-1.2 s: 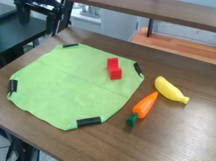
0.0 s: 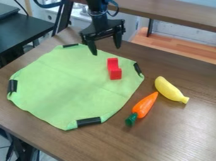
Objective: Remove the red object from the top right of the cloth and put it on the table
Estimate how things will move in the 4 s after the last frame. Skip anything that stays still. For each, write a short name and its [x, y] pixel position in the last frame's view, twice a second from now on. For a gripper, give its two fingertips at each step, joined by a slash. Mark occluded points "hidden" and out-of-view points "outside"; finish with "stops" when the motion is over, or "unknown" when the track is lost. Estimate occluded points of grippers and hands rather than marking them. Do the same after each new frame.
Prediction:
red arch block: [114, 69] [114, 69] [114, 69] [114, 69] [119, 66] [135, 57] [152, 55] [155, 59] [158, 64]
black robot gripper: [95, 55]/[118, 48] [99, 58]/[121, 52] [103, 61]/[124, 56] [105, 63]/[122, 59] [110, 60]/[123, 57] [126, 51]/[139, 48] [143, 48]/[157, 44] [145, 50]/[162, 44] [147, 52]/[167, 44]

